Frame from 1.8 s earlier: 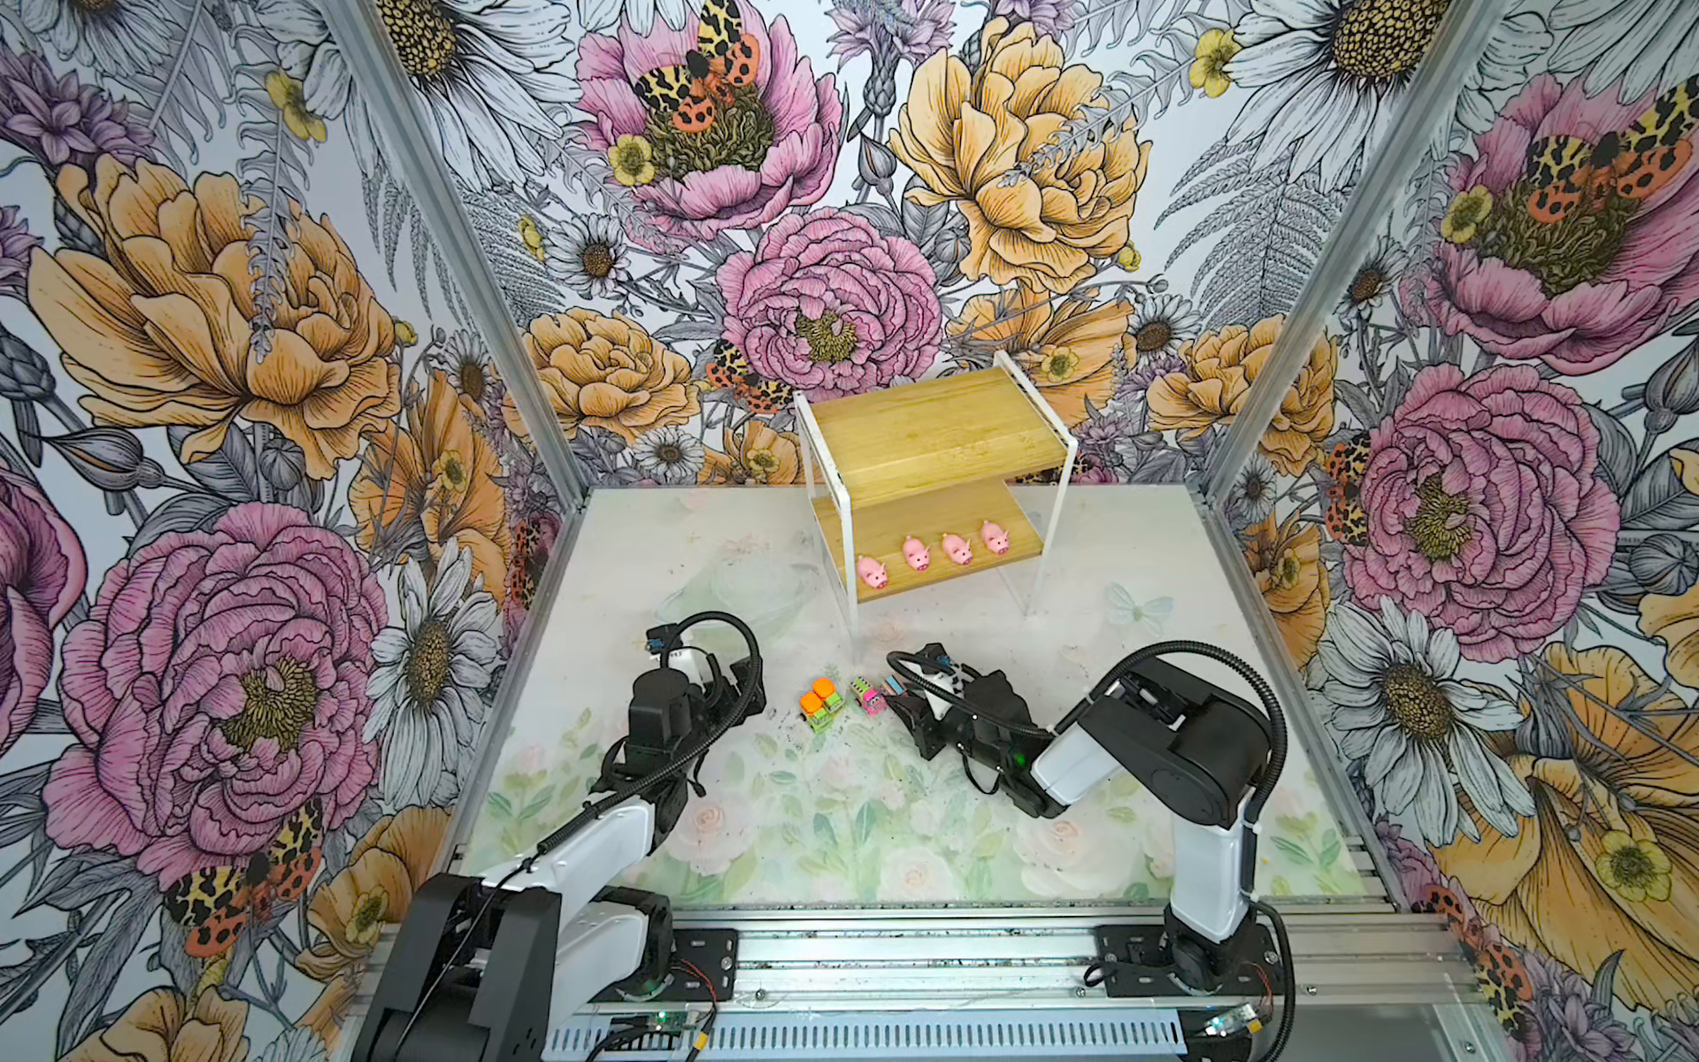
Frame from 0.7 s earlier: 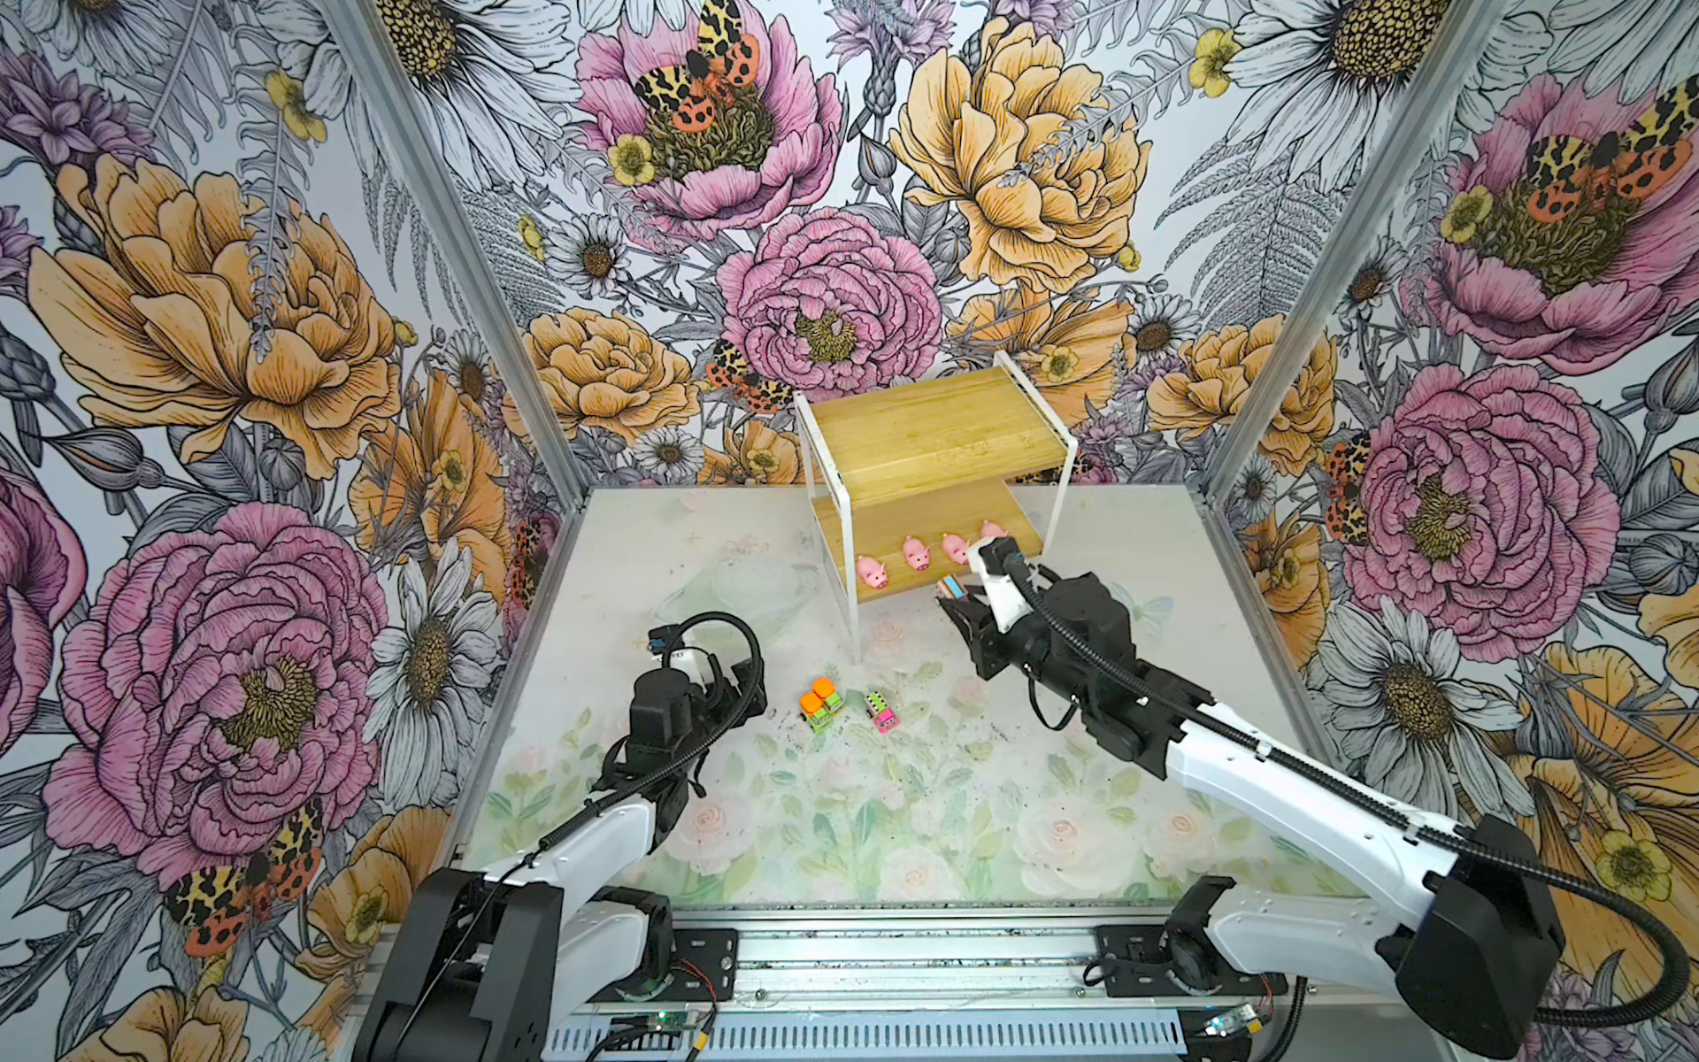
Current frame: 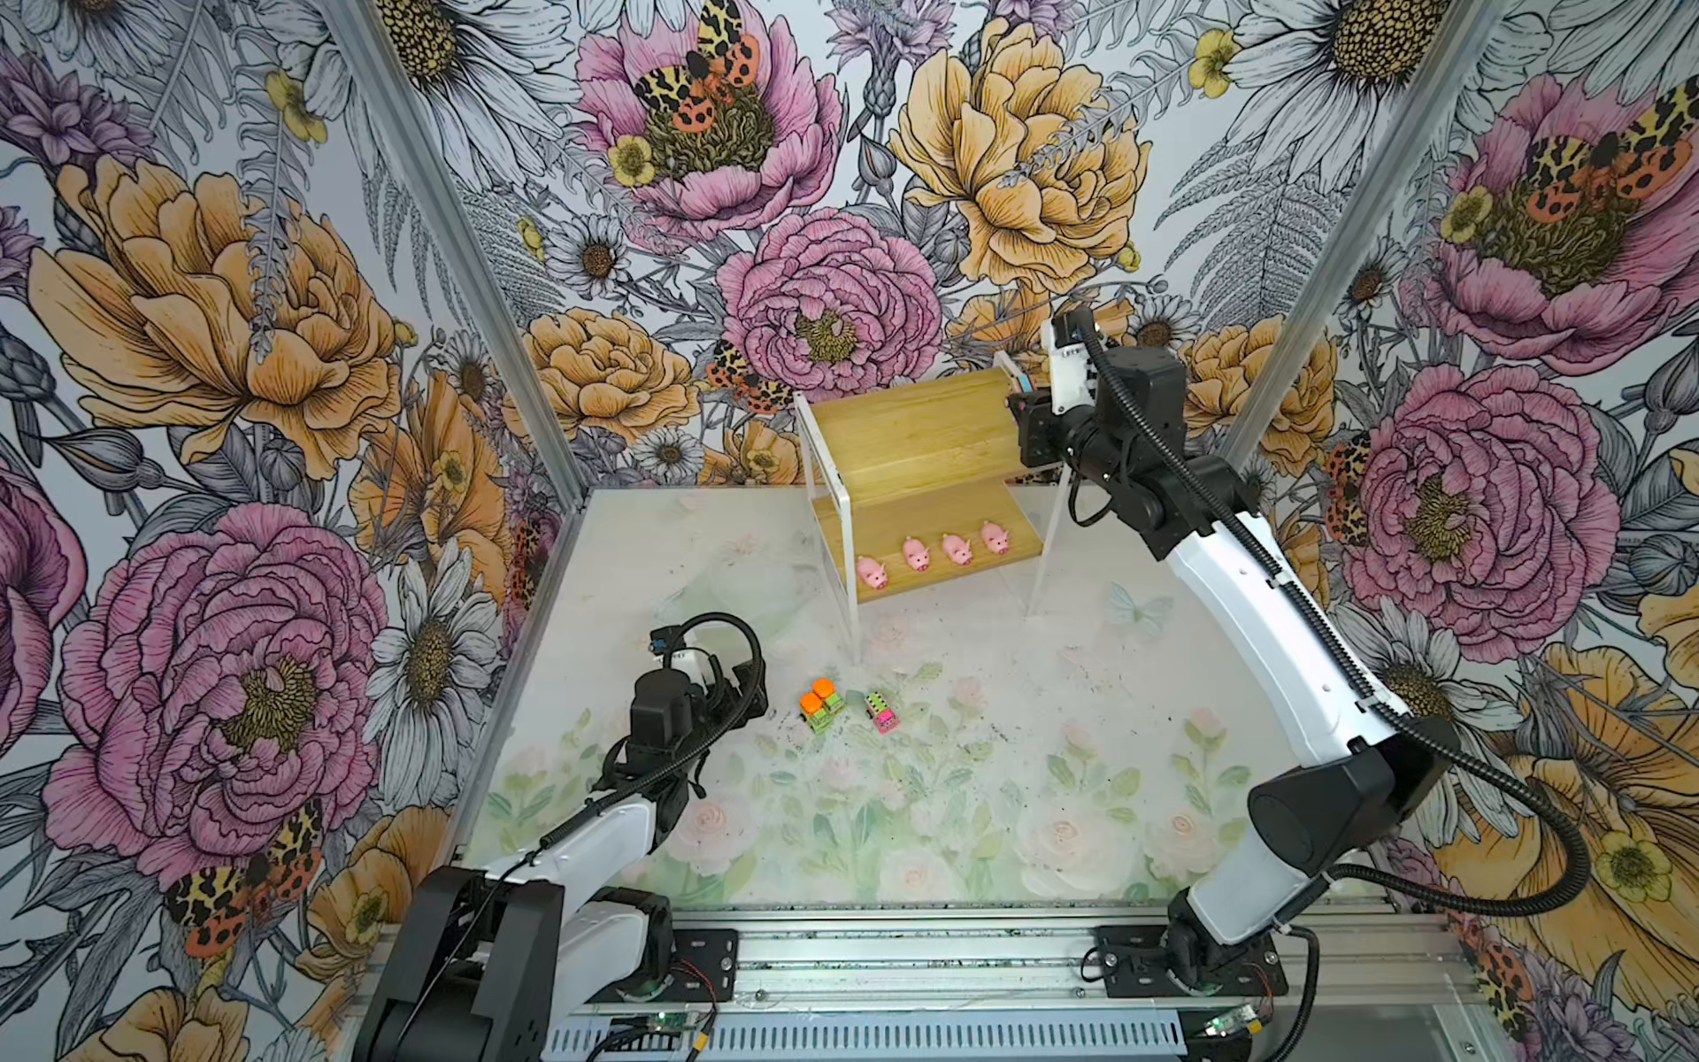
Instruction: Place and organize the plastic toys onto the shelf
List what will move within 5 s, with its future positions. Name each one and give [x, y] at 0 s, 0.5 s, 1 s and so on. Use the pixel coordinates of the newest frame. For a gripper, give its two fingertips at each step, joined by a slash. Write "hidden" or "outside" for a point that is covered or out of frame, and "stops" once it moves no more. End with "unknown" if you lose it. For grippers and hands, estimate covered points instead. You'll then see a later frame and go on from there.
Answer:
right gripper: [1009, 398]/[1035, 393] [1003, 407]/[1031, 402] [996, 416]/[1027, 411] [990, 425]/[1022, 419] [991, 432]/[1032, 426] [981, 552]/[1019, 533] [928, 729]/[957, 690] [883, 741]/[909, 703] [864, 723]/[894, 698] [865, 717]/[889, 701] [870, 687]/[896, 673]

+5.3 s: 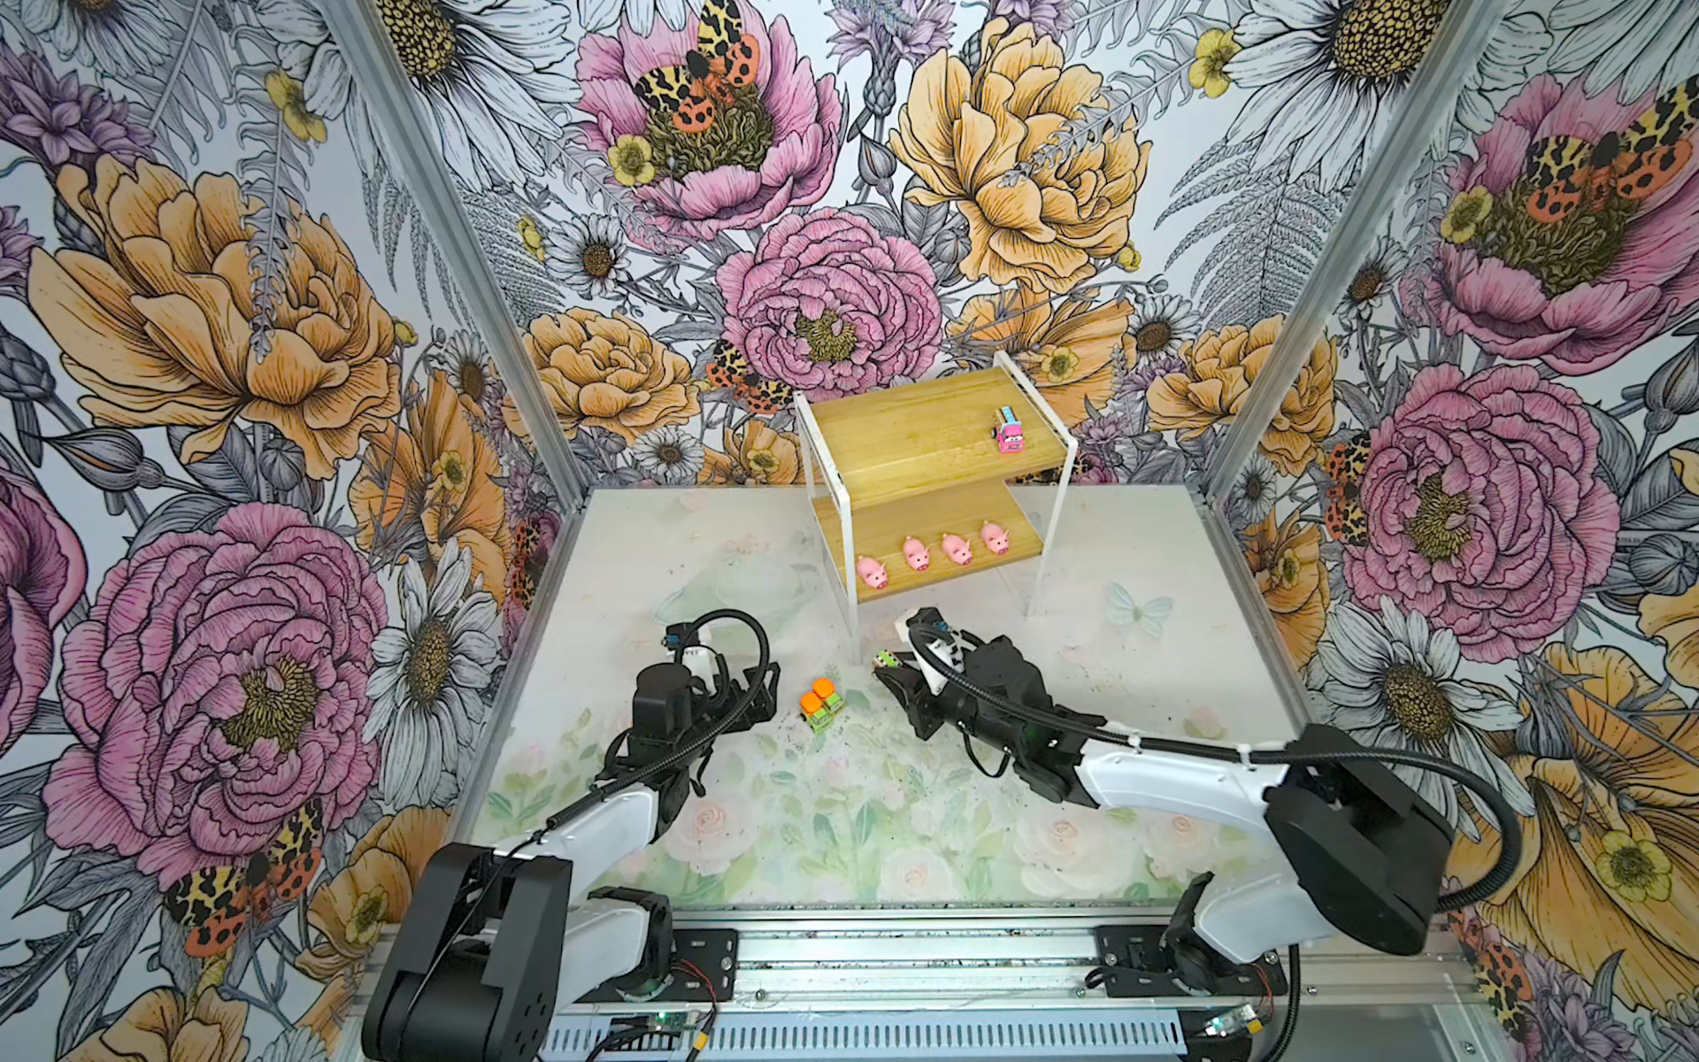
pink and green toy truck: [889, 666] [990, 462] [972, 422] [969, 426] stops
right gripper: [873, 669]/[900, 656] [972, 465]/[1001, 454] [956, 417]/[985, 412] [956, 421]/[985, 415] [950, 426]/[984, 421] [937, 493]/[972, 481] [920, 602]/[952, 580] [903, 711]/[931, 679] [845, 738]/[873, 705] [816, 739]/[845, 708] [813, 736]/[841, 707]

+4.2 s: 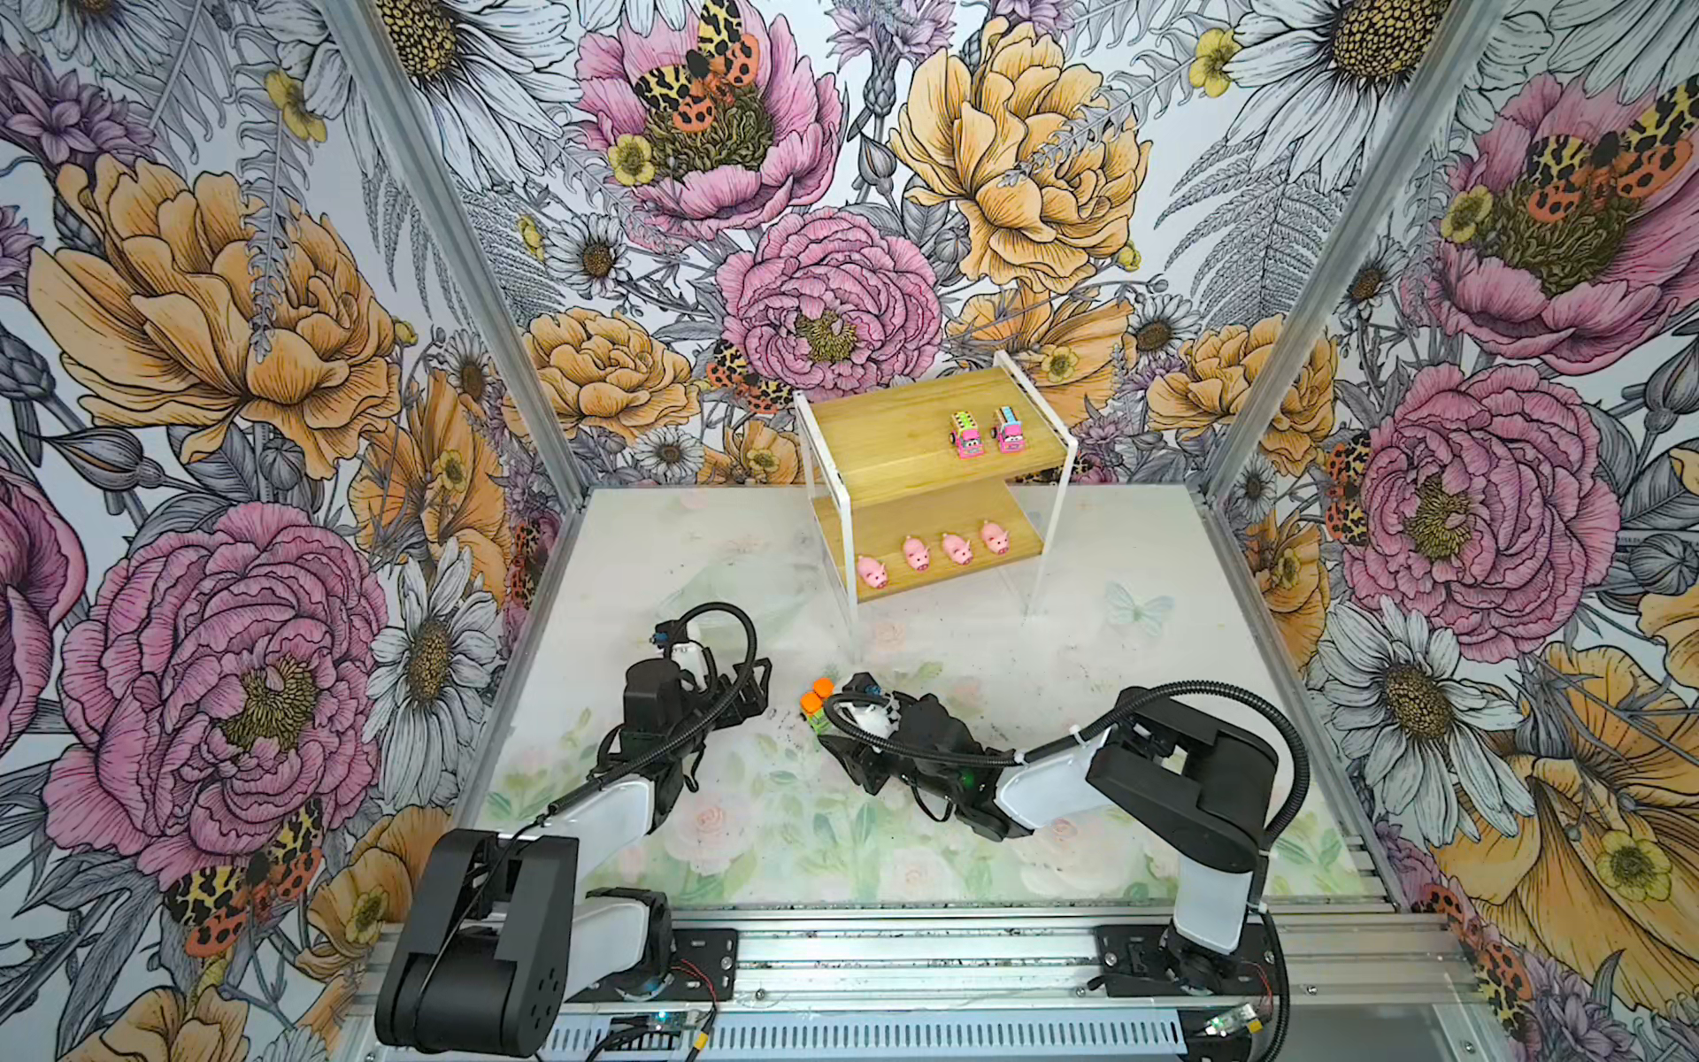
green and orange toy mixer truck: [815, 709] [815, 709] [815, 709] [815, 709] [815, 709] [814, 708] [811, 706] [811, 707] [833, 676] [907, 510] [928, 434]
right gripper: [818, 741]/[847, 709] [815, 738]/[843, 708] [812, 735]/[840, 707] [810, 733]/[836, 706] [805, 728]/[832, 705] [800, 722]/[827, 702] [796, 716]/[822, 698] [798, 715]/[822, 699] [819, 684]/[844, 668] [890, 518]/[920, 504] [912, 440]/[942, 430]

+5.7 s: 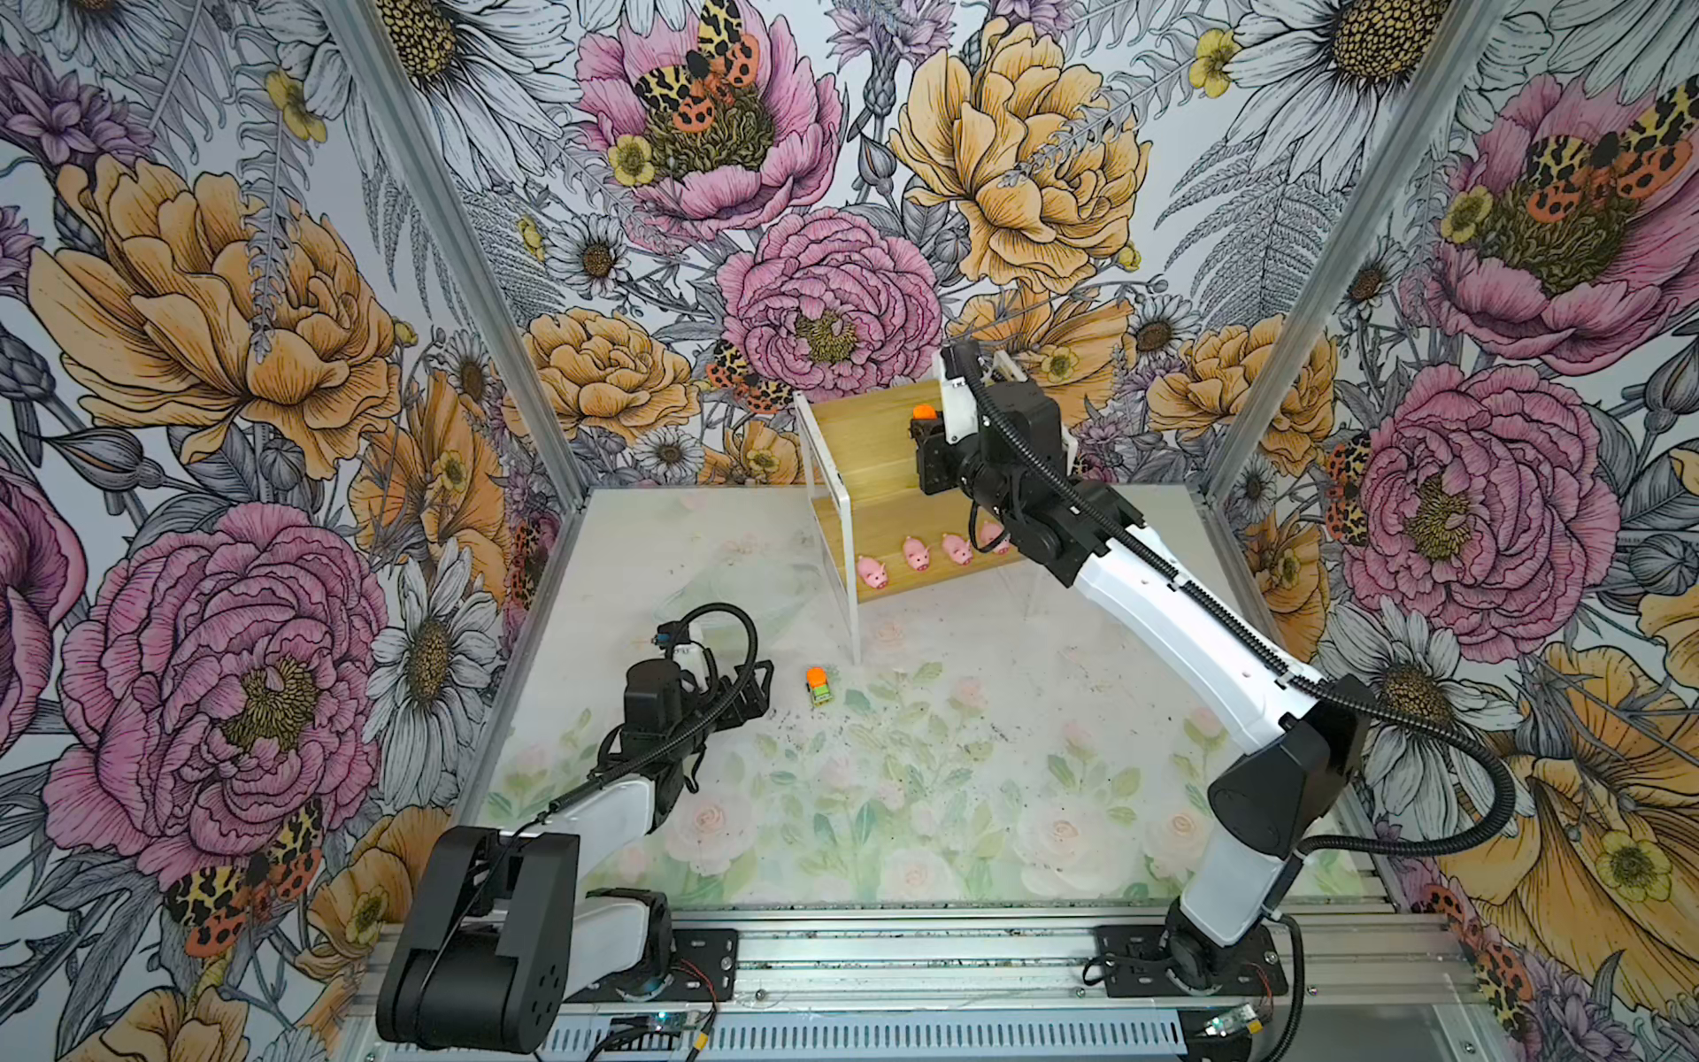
right gripper: [910, 427]/[940, 422] [919, 426]/[948, 421] [923, 427]/[953, 422] [916, 434]/[945, 427] [908, 441]/[937, 433] [898, 508]/[929, 494] [888, 575]/[921, 555] [879, 643]/[913, 616] [849, 770]/[871, 727] [820, 741]/[847, 712] [812, 717]/[842, 696]

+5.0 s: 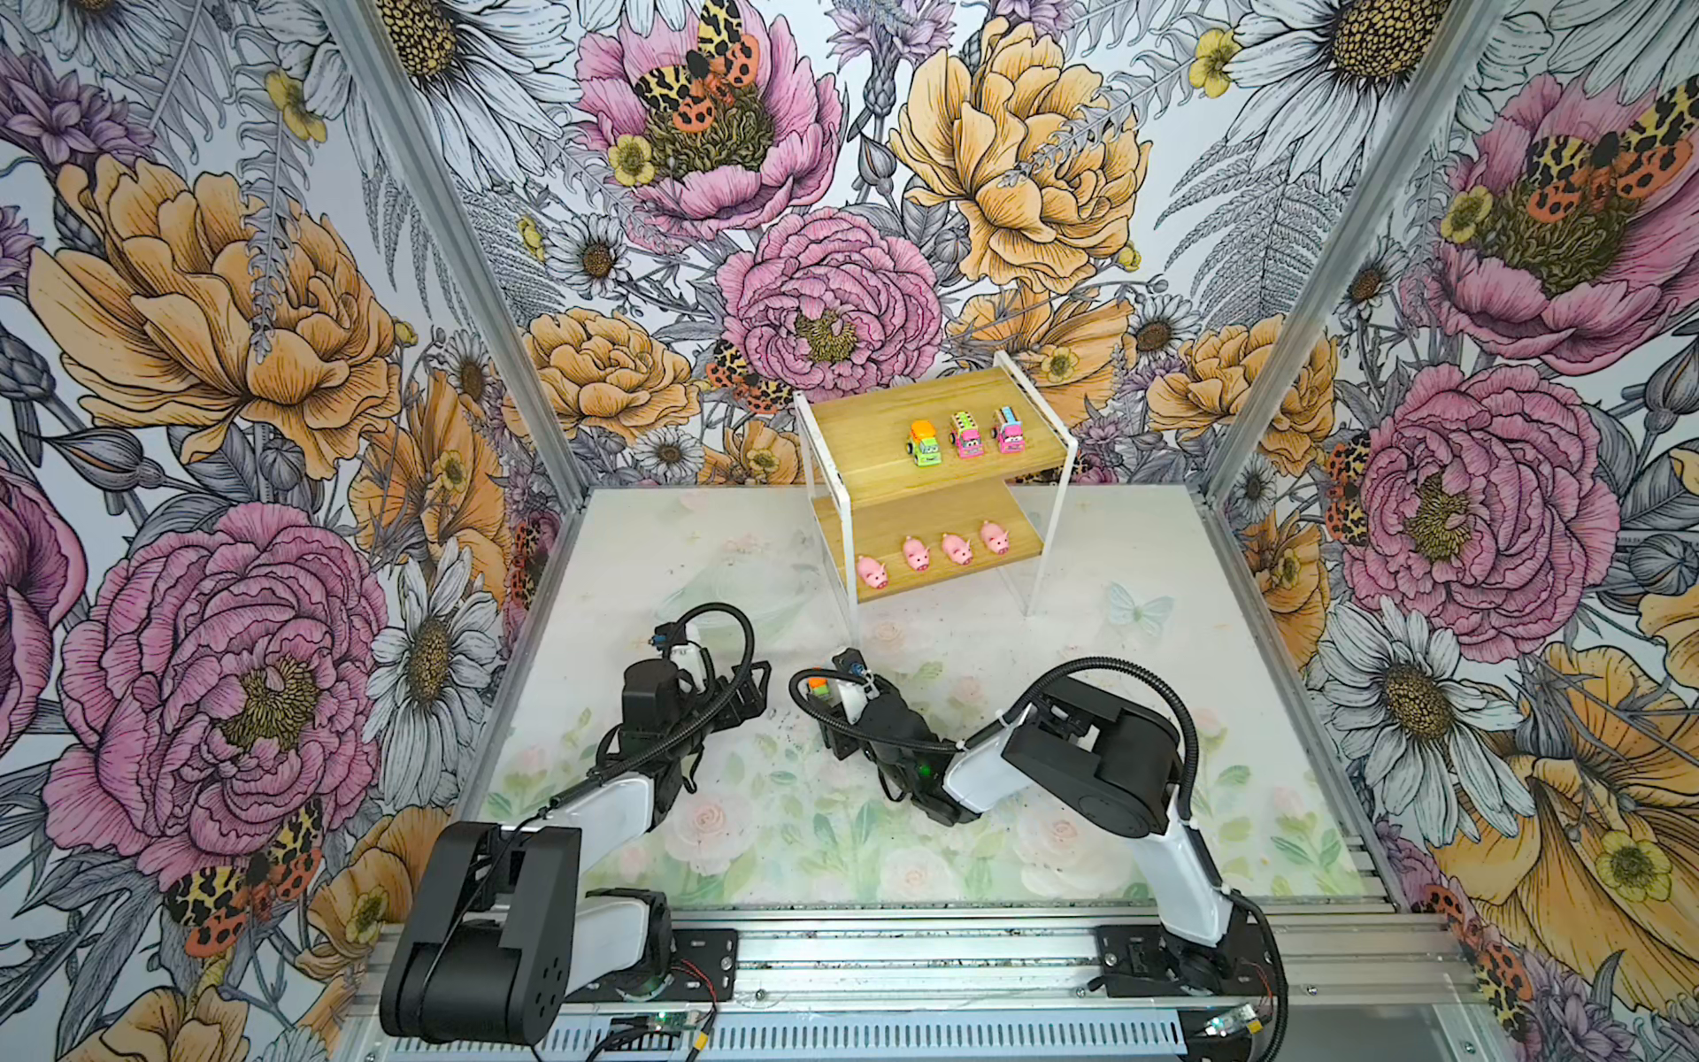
green and orange toy dump truck: [818, 685] [818, 685] [818, 685] [825, 656] [842, 591] [855, 536] [868, 482] [874, 450] stops
right gripper: [812, 717]/[842, 696] [809, 707]/[837, 689] [807, 698]/[833, 684] [813, 666]/[838, 653] [828, 599]/[855, 586] [840, 543]/[868, 532] [853, 487]/[881, 478] [859, 456]/[888, 448] [855, 459]/[884, 451] [859, 460]/[893, 454] [864, 462]/[902, 456]

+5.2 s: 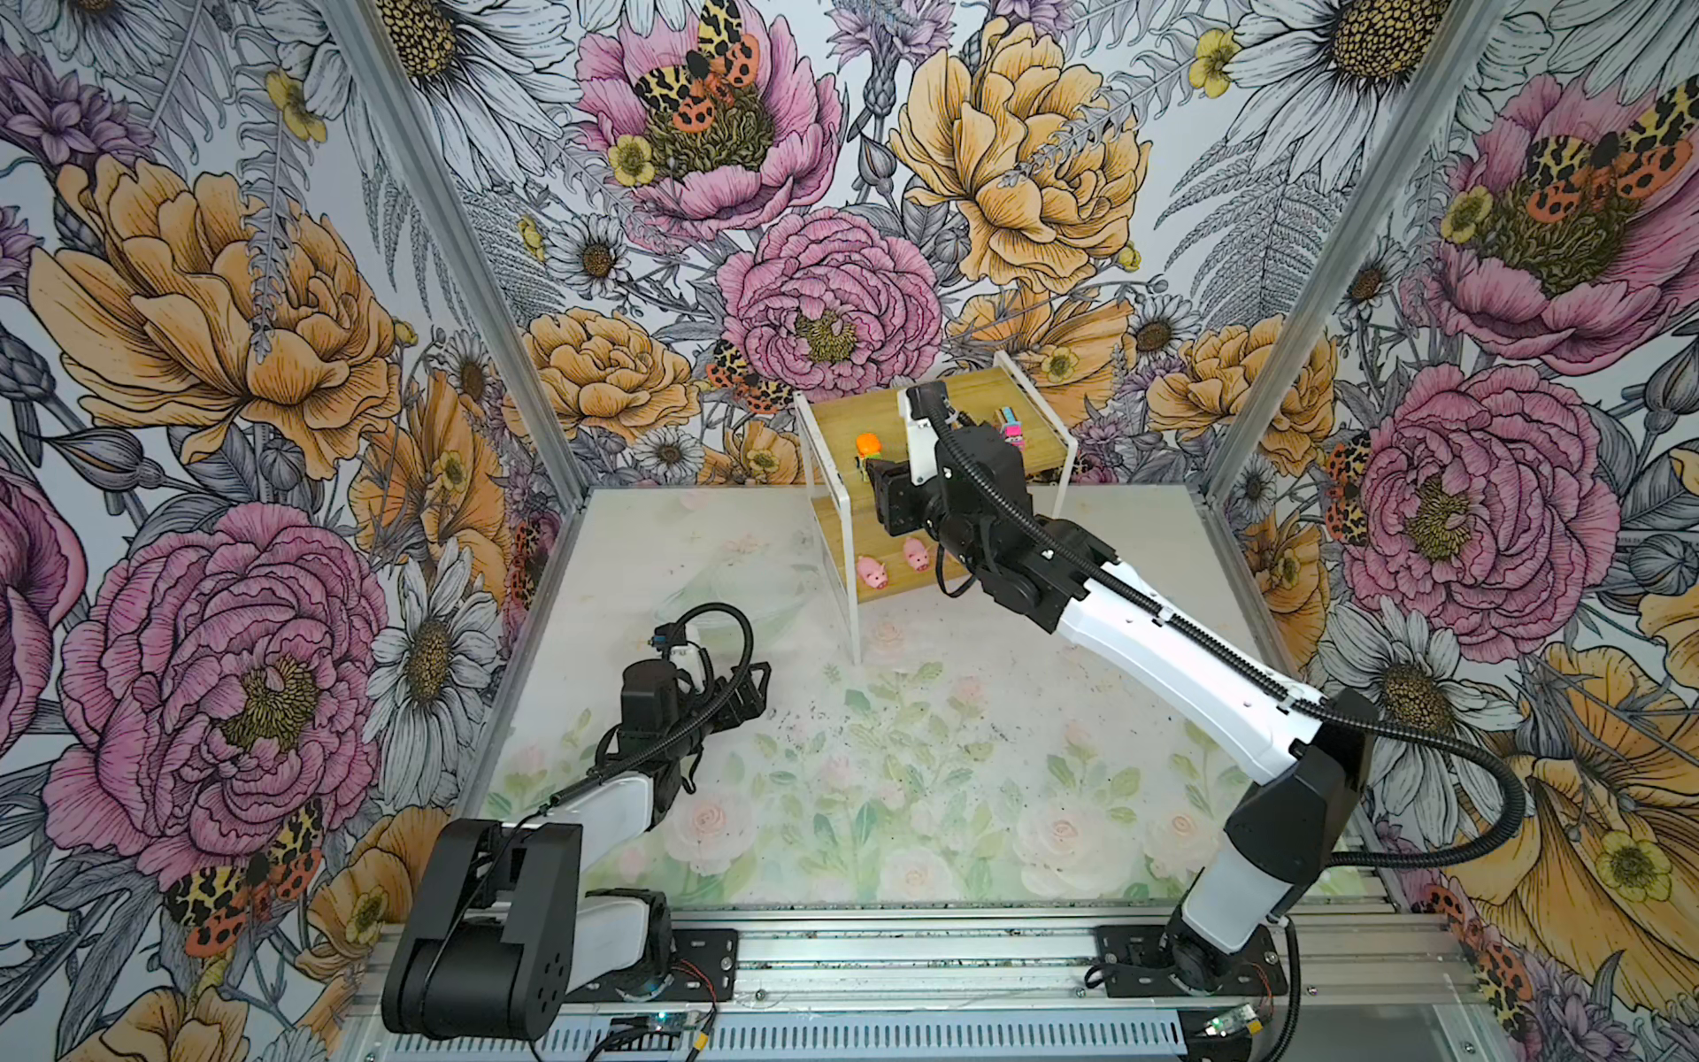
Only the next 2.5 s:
left gripper: [741, 664]/[767, 698] [741, 664]/[767, 698] [741, 664]/[767, 698] [736, 662]/[765, 694] [693, 636]/[726, 661] [665, 625]/[704, 630]
right gripper: [865, 462]/[905, 457] [955, 475]/[1000, 472] [1114, 527]/[1157, 533] [1150, 613]/[1190, 619] [1111, 640]/[1151, 639] [1100, 621]/[1139, 621]

